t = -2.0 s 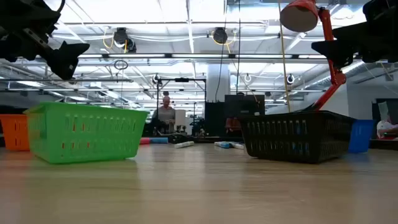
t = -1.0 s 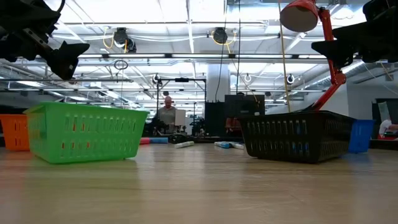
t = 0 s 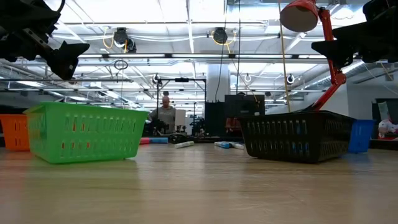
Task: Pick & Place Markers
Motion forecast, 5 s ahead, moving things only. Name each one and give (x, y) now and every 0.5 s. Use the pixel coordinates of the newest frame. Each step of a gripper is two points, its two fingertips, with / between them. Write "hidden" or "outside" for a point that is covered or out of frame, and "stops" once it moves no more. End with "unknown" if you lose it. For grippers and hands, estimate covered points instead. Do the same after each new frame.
robot's right gripper: (332, 49)/(315, 57) (332, 47)/(315, 58) (330, 33)/(316, 59) outside/(345, 7) outside outside outside outside outside outside outside

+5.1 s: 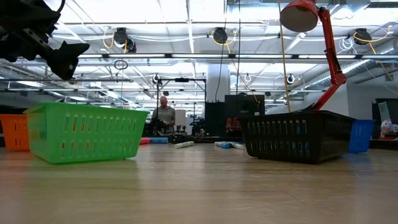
yellow plastic knife: hidden (375, 4) (334, 20) (328, 68) (331, 103) (330, 113) hidden hidden hidden hidden hidden
robot's right gripper: outside outside (314, 35)/(314, 35) (314, 72)/(314, 72) (326, 108)/(326, 108) (315, 110)/(317, 110) (292, 84)/(293, 87) outside outside outside outside

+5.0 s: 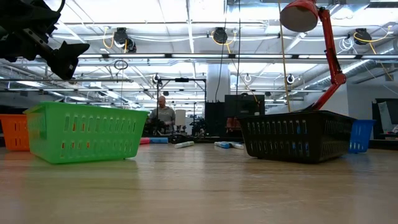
robot's right gripper: outside outside outside outside outside outside outside outside outside outside (360, 74)/(360, 74)

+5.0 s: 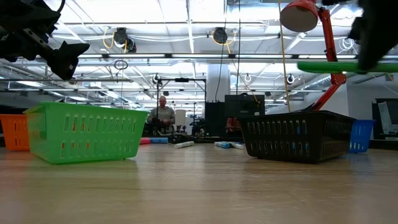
green plastic utensil: (356, 67) (335, 78) (331, 95) (327, 111) hidden hidden hidden hidden hidden hidden hidden
robot's right gripper: (360, 74)/(360, 74) (329, 82)/(330, 82) (335, 116)/(335, 116) (322, 110)/(322, 111) (318, 109)/(321, 110) (276, 13)/(274, 25) outside outside outside outside outside

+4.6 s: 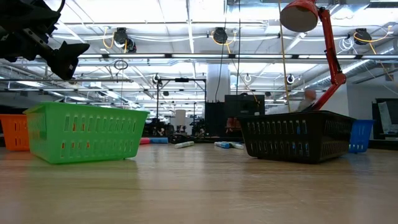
yellow plastic utensil: hidden hidden hidden (394, 150) (389, 102) (384, 54) (356, 43) (311, 56) (324, 95) hidden hidden
robot's right gripper: outside outside outside outside outside outside (354, 9)/(353, 11) (308, 59)/(308, 59) (320, 97)/(321, 96) (319, 104)/(323, 104) (273, 61)/(272, 65)

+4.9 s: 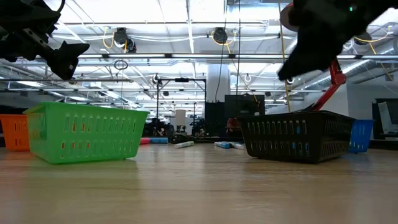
robot's right gripper: (279, 75)/(280, 78) (277, 48)/(273, 54) (267, 35)/(263, 41) (270, 18)/(267, 24) (263, 28)/(261, 33) (255, 51)/(254, 51) (237, 48)/(240, 50) (224, 105)/(230, 104) (231, 133)/(237, 132) (236, 137)/(241, 135) (237, 141)/(242, 138)

